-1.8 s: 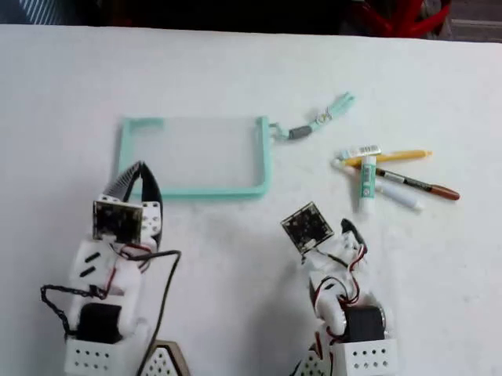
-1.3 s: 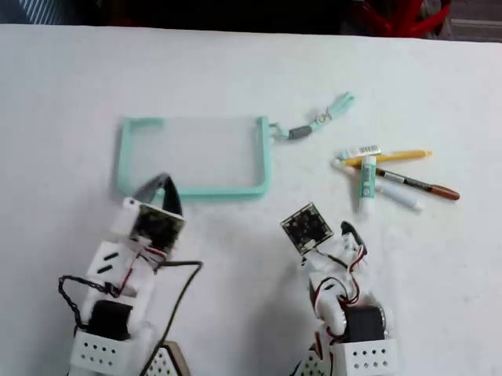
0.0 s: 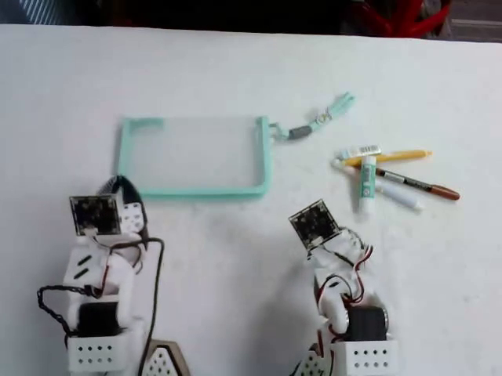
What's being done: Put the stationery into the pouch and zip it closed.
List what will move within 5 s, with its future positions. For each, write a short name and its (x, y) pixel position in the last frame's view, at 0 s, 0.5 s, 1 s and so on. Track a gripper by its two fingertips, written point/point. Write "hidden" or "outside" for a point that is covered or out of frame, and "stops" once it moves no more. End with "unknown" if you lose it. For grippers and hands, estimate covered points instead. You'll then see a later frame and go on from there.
left gripper: (117, 175)/(122, 175) (165, 201)/(170, 202) (175, 214)/(180, 216) (86, 208)/(90, 208) (37, 218)/(41, 217) (35, 222)/(39, 219) (59, 207)/(64, 205) (150, 187)/(154, 188) (172, 185)/(176, 185) stops
right gripper: (318, 243)/(342, 229) (324, 239)/(357, 224) (327, 240)/(361, 226) (324, 245)/(349, 232) (323, 239)/(344, 227) stops

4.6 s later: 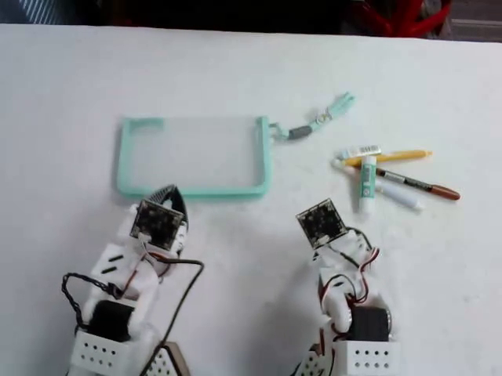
left gripper: (173, 185)/(177, 186) (170, 184)/(174, 185) (162, 182)/(166, 183) (165, 183)/(169, 183) (175, 187)/(179, 188) stops
right gripper: (323, 239)/(344, 227) (325, 229)/(346, 218) (325, 184)/(346, 173) (290, 146)/(314, 133) (275, 110)/(299, 104) (283, 130)/(306, 131) (288, 136)/(309, 142) (289, 138)/(305, 143) (284, 141)/(297, 142) (284, 141)/(293, 140) (285, 142)/(292, 140)

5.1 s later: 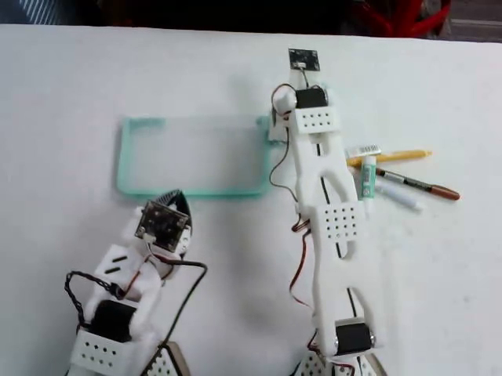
translucent pouch with teal trim: (195, 157) (195, 157) (199, 157) (202, 156) (203, 159) (205, 162) (209, 159) (233, 154) (296, 167) (295, 163) (294, 160)
right gripper: (285, 142)/(292, 140) (288, 141)/(295, 140) (302, 137)/(309, 138) (295, 139)/(302, 140) (301, 136)/(308, 136) (307, 130)/(314, 129) (303, 119)/(310, 118) (306, 88)/(316, 88) (326, 47)/(340, 49) (317, 53)/(332, 55) (307, 59)/(325, 61)

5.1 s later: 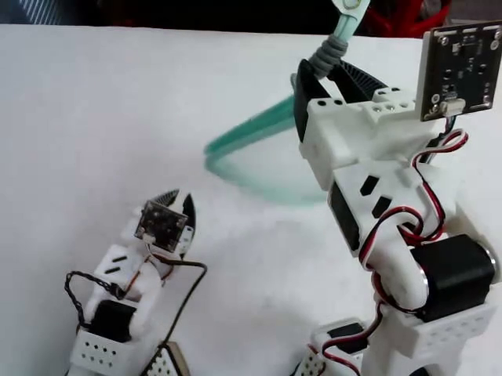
translucent pouch with teal trim: (294, 159) (255, 186) (249, 188) (239, 190) (228, 191) (225, 188) (244, 173) (254, 180) (259, 178) (257, 184) (256, 190)
left gripper: (179, 189)/(190, 193) (172, 189)/(202, 200) (161, 190)/(212, 208) (174, 186)/(224, 205) (187, 181)/(236, 203) (187, 180)/(236, 202) (169, 181)/(221, 203) (170, 183)/(222, 204) (159, 179)/(212, 197) stops
right gripper: (305, 60)/(323, 62) (295, 60)/(315, 61) (295, 57)/(315, 60) (270, 78)/(289, 78) (245, 100)/(264, 97) (238, 103)/(257, 99) (257, 79)/(277, 77) (265, 73)/(289, 70) (264, 89)/(285, 83) (253, 97)/(269, 91) (242, 106)/(253, 99)

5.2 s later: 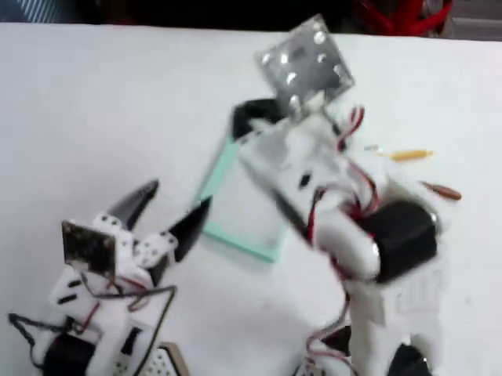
translucent pouch with teal trim: (256, 193) (257, 184) (258, 184) (244, 214) (231, 230) (224, 237) (223, 237) (218, 233) (209, 224) (177, 219) (173, 195)
left gripper: (158, 180)/(212, 196) (169, 180)/(216, 191) (179, 183)/(217, 192) (180, 184)/(217, 193) (180, 184)/(217, 193) (180, 184)/(217, 193) (180, 184)/(217, 193) (183, 188)/(223, 198) (190, 196)/(238, 213) (184, 201)/(242, 222) (184, 197)/(194, 200)
right gripper: (238, 109)/(247, 103) (299, 117)/(307, 114) (323, 129)/(331, 128) (310, 152)/(316, 149) (303, 169)/(309, 164) (301, 179)/(306, 174) (295, 181)/(301, 175) (288, 175)/(293, 169) (277, 159)/(284, 152) (219, 155)/(225, 146) (211, 147)/(219, 137)

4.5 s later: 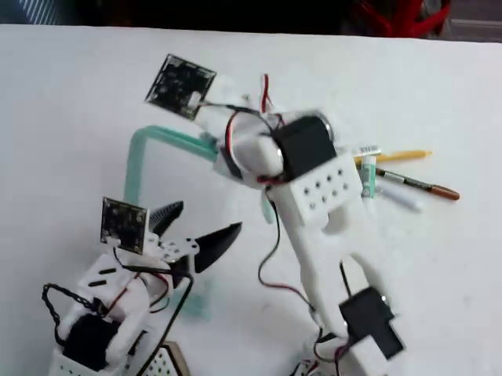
translucent pouch with teal trim: (177, 219) (173, 195) (204, 172) (205, 181) (207, 190) (208, 199) (223, 190) (231, 197) (207, 232) (205, 255) (213, 260)
left gripper: (184, 201)/(242, 222) (184, 197)/(194, 200) (151, 180)/(193, 190) (166, 190)/(213, 211) (181, 200)/(234, 232) (196, 209)/(254, 253) (160, 204)/(223, 241) (114, 186)/(183, 218) (86, 166)/(157, 191) (85, 149)/(156, 164) (99, 150)/(163, 165)
right gripper: (219, 155)/(225, 146) (211, 147)/(219, 137) (217, 142)/(227, 131) (217, 142)/(228, 131) (217, 142)/(229, 131) (217, 143)/(230, 131) (236, 139)/(248, 127) (244, 138)/(255, 127) (221, 174)/(228, 161) (214, 215)/(219, 198) (221, 204)/(227, 188)

